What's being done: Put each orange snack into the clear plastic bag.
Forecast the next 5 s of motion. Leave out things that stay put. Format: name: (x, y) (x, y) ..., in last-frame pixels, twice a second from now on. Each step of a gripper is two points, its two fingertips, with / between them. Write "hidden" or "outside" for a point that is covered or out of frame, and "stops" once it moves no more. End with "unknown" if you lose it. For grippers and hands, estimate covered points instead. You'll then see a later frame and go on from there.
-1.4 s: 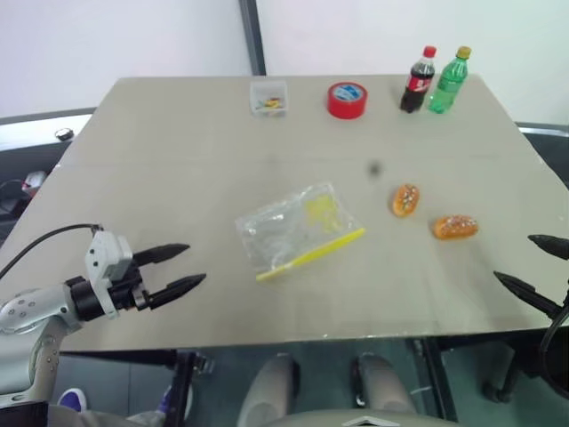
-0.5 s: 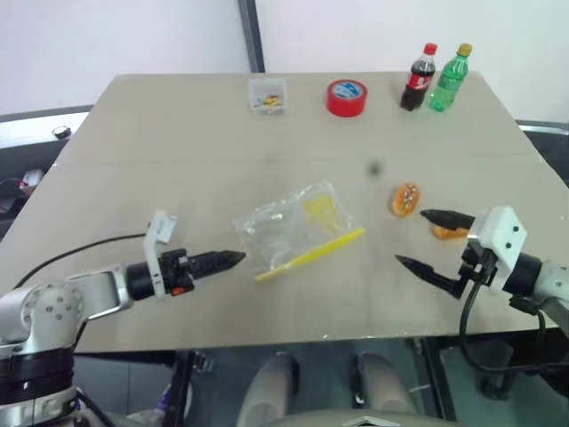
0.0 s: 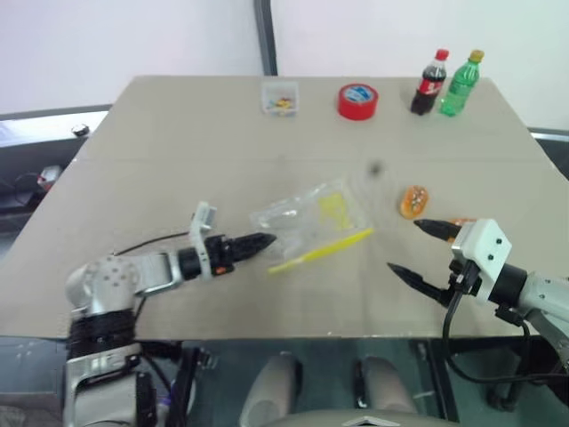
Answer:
clear plastic bag with yellow zipper: (312, 225) (314, 224) (315, 224) (321, 222) (327, 222) (331, 222) (339, 222) (345, 211) (339, 199) (328, 193) (319, 186)
orange bun with sprinkles: (413, 202) (410, 202) (406, 201) (408, 202) (411, 202) (413, 202) (414, 202) (411, 200) (406, 199) (401, 196) (400, 195)
long orange bun with sprinkles: (464, 230) (460, 229) (456, 228) (459, 229) (463, 230) (464, 230) (466, 231) (461, 229) (456, 227) (453, 222) (453, 222)
left gripper: (276, 237)/(271, 240) (272, 236)/(267, 238) (267, 234)/(263, 236) (272, 229)/(267, 231) (278, 220)/(273, 222) (280, 210)/(276, 214) (287, 209)/(283, 212) (304, 189)/(300, 192) (307, 171)/(303, 174) (282, 183)/(278, 186) (292, 182)/(293, 192)
right gripper: (387, 262)/(413, 222) (379, 263)/(407, 223) (371, 263)/(400, 224) (367, 262)/(397, 223) (367, 260)/(398, 223) (365, 260)/(396, 222) (364, 257)/(396, 220) (365, 254)/(389, 218) (348, 220)/(367, 187) (363, 183)/(393, 182) (353, 176)/(373, 174)

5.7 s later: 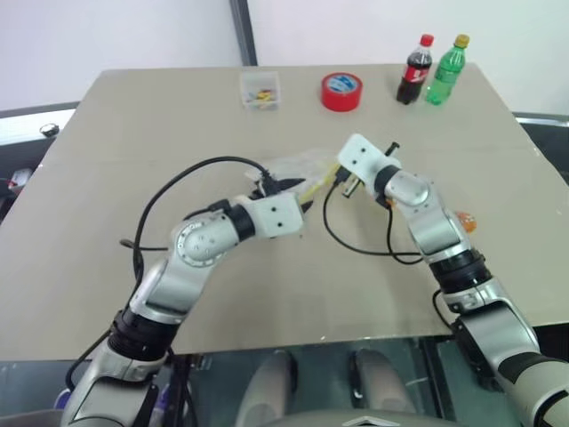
clear plastic bag with yellow zipper: (307, 176) (310, 178) (311, 174) (311, 170) (310, 165) (305, 167) (297, 172) (290, 176) (286, 166) stops
orange bun with sprinkles: (399, 193) hidden hidden hidden hidden hidden hidden (401, 194) (395, 195) (398, 191) (373, 185)
left gripper: (306, 180)/(314, 201) (295, 174)/(298, 180) (289, 170)/(291, 174) (289, 168)/(291, 172) (289, 166)/(291, 170) (288, 171)/(290, 175) (285, 180)/(286, 184) (281, 188)/(283, 192) (275, 172)/(277, 176) (274, 174)/(276, 179) (277, 179)/(279, 183)
right gripper: (340, 165)/(345, 163) (352, 174)/(358, 170) (361, 170)/(366, 164) (358, 173)/(366, 166) (354, 176)/(365, 169) (343, 180)/(362, 164) (339, 184)/(359, 159) (335, 187)/(355, 153) (374, 194)/(409, 181) (386, 192)/(410, 186) (363, 190)/(381, 182)

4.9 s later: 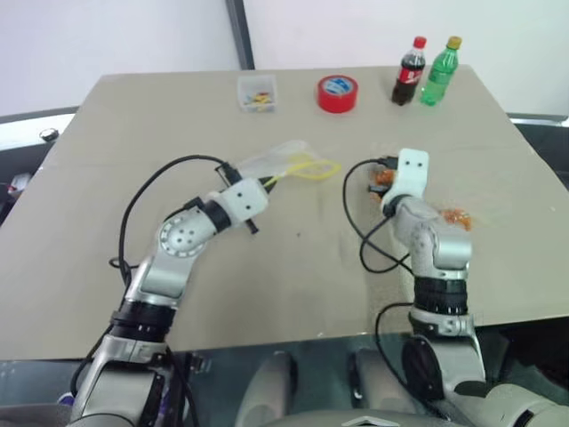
clear plastic bag with yellow zipper: (281, 165) (289, 181) (288, 196) (280, 212) (300, 183) (305, 175) (310, 175) (311, 176) (311, 177) (307, 176) (301, 184)
orange bun with sprinkles: (383, 186) (343, 192) (319, 203) (291, 202) (316, 181) (310, 175) (310, 175) (310, 175) (310, 176) (309, 178) (305, 184)
long orange bun with sprinkles: (449, 220) (450, 220) (451, 220) (449, 220) (450, 220) (453, 221) (453, 219) (447, 214) (421, 195) (379, 184) (348, 188)
left gripper: (274, 177)/(276, 181) (289, 192)/(290, 197) (297, 213)/(298, 219) (300, 229)/(300, 235) (292, 187)/(293, 191) (287, 179)/(289, 183) (298, 183)/(300, 187) (296, 184)/(298, 188) (293, 188)/(295, 191) (291, 188)/(293, 191) (290, 198)/(292, 202)
right gripper: (370, 188)/(391, 181) (342, 200)/(354, 189) (319, 210)/(330, 200) (289, 211)/(296, 206) (325, 179)/(355, 169) (381, 192)/(423, 179) (432, 206)/(469, 213) (433, 211)/(459, 217) (405, 201)/(426, 199) (374, 197)/(388, 193) (347, 202)/(359, 196)

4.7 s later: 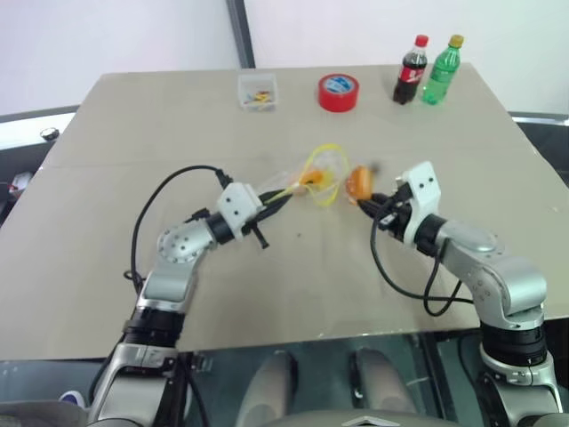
clear plastic bag with yellow zipper: (302, 179) (300, 188) (299, 197) (293, 200) (293, 197) (292, 197) (293, 195) (310, 179) (317, 190) (325, 201) (322, 205)
orange bun with sprinkles: (308, 181) (304, 187) (300, 193) (298, 194) (299, 191) (299, 191) (299, 191) (307, 184) (317, 189) (326, 194) (326, 197)
long orange bun with sprinkles: (359, 184) (341, 191) (322, 198) (313, 203) (315, 205) (313, 206) (314, 204) (331, 181) (338, 197) (345, 213) (347, 218)
left gripper: (291, 190)/(293, 195) (290, 203)/(291, 207) (288, 215)/(290, 219) (283, 211)/(286, 215) (276, 196)/(278, 200) (274, 193)/(276, 197) (273, 191)/(275, 196) (277, 171)/(280, 175) (292, 180)/(293, 185) (306, 189)/(307, 194) (306, 190)/(307, 195)
right gripper: (357, 201)/(370, 194) (341, 203)/(351, 198) (325, 205)/(332, 202) (330, 208)/(339, 197) (350, 210)/(362, 185) (341, 219)/(348, 193) (341, 219)/(346, 196) (363, 173)/(365, 168) (357, 188)/(363, 173) (351, 203)/(361, 177) (310, 206)/(316, 181)

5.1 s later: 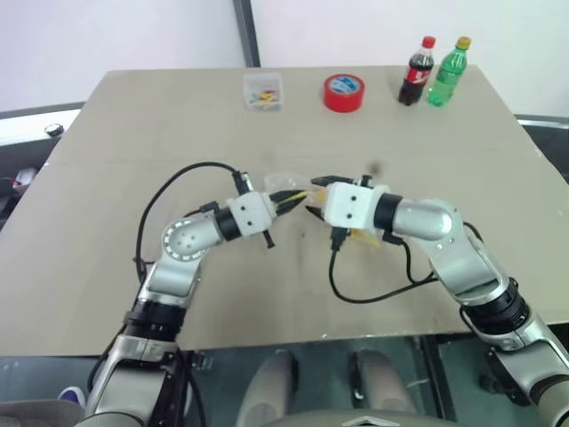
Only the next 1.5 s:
clear plastic bag with yellow zipper: (322, 206) (322, 206) (312, 186) (324, 153)
orange bun with sprinkles: (325, 197) (325, 199) (311, 186) (337, 172)
long orange bun with sprinkles: (348, 219) (348, 219) (336, 194) (361, 159)
left gripper: (306, 190)/(307, 196) (306, 192)/(307, 197) (285, 171)/(287, 178) (288, 126)/(292, 131)
right gripper: (305, 206)/(310, 181) (308, 197)/(309, 190) (363, 208)/(365, 203) (389, 133)/(391, 127)

